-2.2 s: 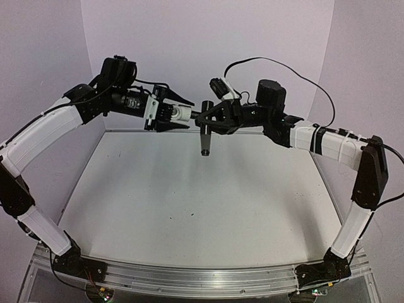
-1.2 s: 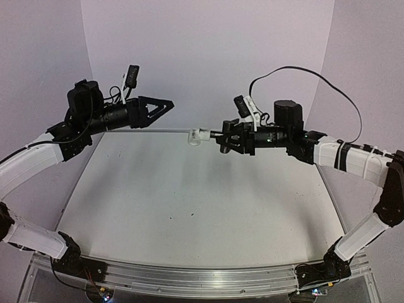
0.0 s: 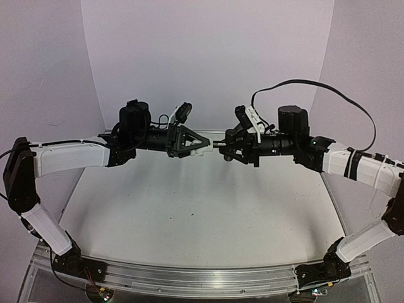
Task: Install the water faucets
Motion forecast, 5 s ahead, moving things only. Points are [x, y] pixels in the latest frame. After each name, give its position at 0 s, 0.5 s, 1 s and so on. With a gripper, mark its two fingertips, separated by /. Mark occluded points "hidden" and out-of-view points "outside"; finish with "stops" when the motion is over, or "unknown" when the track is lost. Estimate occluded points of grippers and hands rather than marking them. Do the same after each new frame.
white plastic elbow fitting: [201, 147] [196, 141] [191, 129] [189, 123] [193, 124] [205, 143] [208, 151] [208, 152] [206, 148] [198, 132] [200, 123]
dark metal faucet: [231, 141] [224, 141] [218, 138] [216, 135] [220, 133] [233, 144] [236, 149] [236, 149] [235, 147] [229, 136] [229, 128]
left gripper: [208, 145]/[210, 143] [201, 137]/[205, 144] [196, 121]/[198, 137] [191, 112]/[193, 141] [171, 99]/[183, 128] [181, 134]/[192, 133] [201, 153]/[208, 144] [211, 153]/[216, 146] [213, 145]/[215, 147] [207, 124]/[208, 140] [199, 109]/[202, 133]
right gripper: [219, 150]/[221, 142] [213, 146]/[216, 142] [208, 133]/[209, 136] [206, 127]/[206, 132] [210, 130]/[210, 131] [222, 150]/[224, 145] [225, 157]/[227, 150] [224, 158]/[227, 150] [223, 155]/[225, 148] [218, 141]/[219, 136] [218, 129]/[219, 126]

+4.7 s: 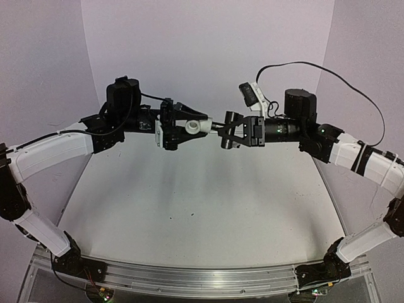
white plastic elbow fitting: [199, 126] [201, 121] [202, 131] [202, 154] [198, 155] [195, 155] [194, 144] [189, 130] [195, 133] [199, 155] [198, 165]
dark metal faucet: [229, 130] [229, 126] [229, 134] [229, 150] [225, 151] [223, 151] [222, 145] [216, 137] [220, 138] [224, 151] [225, 159]
left gripper: [208, 117]/[208, 134] [192, 102]/[198, 132] [181, 116]/[191, 133] [179, 150]/[188, 139] [194, 158]/[200, 149] [203, 159]/[207, 154] [203, 140]/[205, 151] [199, 115]/[203, 146] [174, 115]/[186, 136] [176, 149]/[191, 144] [193, 170]/[205, 152]
right gripper: [218, 131]/[219, 129] [218, 128]/[219, 124] [218, 138]/[220, 133] [218, 159]/[220, 151] [214, 160]/[216, 152] [211, 160]/[214, 152] [210, 150]/[212, 145] [206, 134]/[207, 135] [210, 139]/[211, 137] [211, 160]/[213, 153] [211, 172]/[214, 162]

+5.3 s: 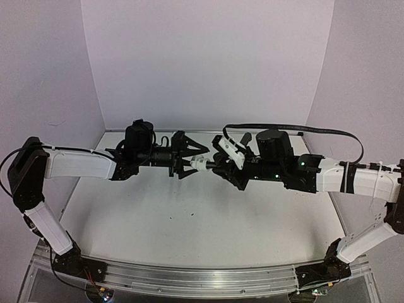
white plastic elbow fitting: [199, 163] [201, 157] [195, 135] [191, 120] [193, 140] [187, 165] [190, 165] [190, 158] [187, 150] [181, 133] [189, 131]
dark metal faucet: [227, 157] [228, 157] [221, 142] [217, 130] [217, 135] [208, 153] [211, 154] [211, 149] [208, 147] [201, 144] [209, 141]
left gripper: [199, 169]/[210, 150] [199, 161]/[210, 148] [198, 131]/[206, 143] [190, 109]/[195, 137] [163, 127]/[170, 131] [177, 159]/[185, 140] [182, 171]/[190, 148] [187, 167]/[194, 149] [184, 153]/[192, 140] [178, 122]/[185, 122] [164, 116]/[171, 112]
right gripper: [212, 170]/[215, 161] [212, 167]/[215, 158] [209, 142]/[211, 141] [208, 124]/[208, 127] [207, 140]/[209, 136] [198, 166]/[200, 158] [200, 167]/[203, 158] [201, 162]/[204, 153] [197, 156]/[200, 149] [194, 138]/[195, 140] [203, 134]/[203, 136]

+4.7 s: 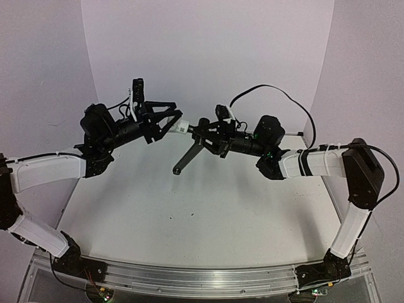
white plastic elbow fitting: [178, 125] [196, 136] [196, 148] [189, 143] [186, 126] [188, 115] [202, 118] [206, 129] [202, 142] [194, 139] [189, 128]
dark metal faucet: [196, 142] [218, 141] [219, 146] [214, 142] [210, 132] [211, 129] [226, 121] [230, 126] [225, 135] [218, 135] [212, 138]
left gripper: [176, 105]/[182, 113] [155, 123]/[163, 111] [184, 152]/[193, 129] [192, 150]/[199, 138] [185, 122]/[196, 130] [179, 118]/[190, 135] [172, 139]/[180, 131] [182, 151]/[186, 127] [199, 154]/[199, 124] [198, 144]/[205, 127] [198, 122]/[201, 119]
right gripper: [193, 129]/[193, 136] [210, 138]/[210, 136] [210, 151]/[211, 146] [204, 146]/[206, 141] [203, 126]/[204, 130] [207, 114]/[205, 122] [217, 123]/[219, 120] [218, 136]/[221, 128] [214, 149]/[216, 140] [207, 148]/[210, 138] [202, 138]/[204, 135]

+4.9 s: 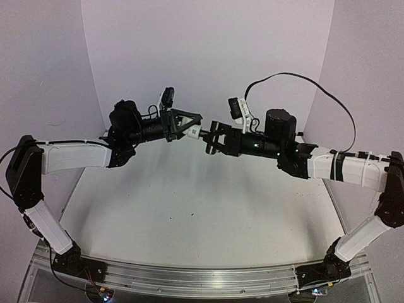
white plastic elbow fitting: [191, 128] [181, 129] [187, 138] [192, 157] [192, 155] [182, 142] [189, 139] [196, 142] [197, 147] [197, 149] [191, 138]
dark metal faucet: [214, 136] [201, 148] [212, 139] [216, 151] [217, 150] [208, 143] [214, 140] [219, 141] [219, 145] [219, 148] [213, 145]
left gripper: [199, 122]/[203, 117] [191, 117]/[189, 133] [169, 125]/[170, 134] [180, 154]/[188, 142] [201, 162]/[206, 155] [187, 136]/[195, 150] [177, 142]/[183, 159] [182, 148]/[184, 145] [195, 157]/[197, 138] [195, 155]/[203, 137] [195, 130]/[199, 130]
right gripper: [203, 138]/[205, 134] [194, 136]/[194, 143] [202, 142]/[204, 138] [206, 160]/[208, 152] [206, 158]/[208, 151] [198, 145]/[200, 143] [203, 146]/[205, 140] [208, 149]/[210, 142] [209, 154]/[211, 146] [208, 156]/[211, 148] [203, 145]/[205, 142]

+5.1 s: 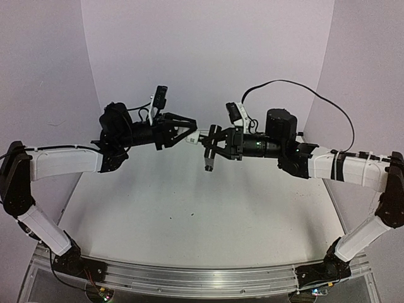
white plastic elbow fitting: [189, 134] [192, 136] [206, 140] [206, 148] [204, 148] [193, 134] [207, 138] [212, 151] [209, 157] [203, 155] [201, 153]
dark metal faucet: [211, 144] [216, 144] [230, 140] [231, 144] [229, 146] [217, 139] [231, 137] [234, 146] [231, 149] [226, 150] [223, 154]
left gripper: [196, 121]/[197, 128] [190, 126]/[189, 128] [181, 134]/[181, 121] [203, 158]/[206, 140] [208, 152]/[213, 145] [192, 122]/[200, 140] [184, 141]/[187, 145] [203, 164]/[209, 145] [210, 165]/[215, 142] [209, 161]/[216, 145] [206, 158]/[215, 143]
right gripper: [201, 141]/[203, 140] [207, 142]/[208, 142] [219, 146]/[222, 139] [220, 152]/[222, 145] [218, 151]/[220, 145] [208, 138]/[209, 136] [219, 144]/[222, 136] [223, 157]/[225, 148] [219, 163]/[222, 154] [213, 163]/[217, 154] [210, 164]/[213, 155]

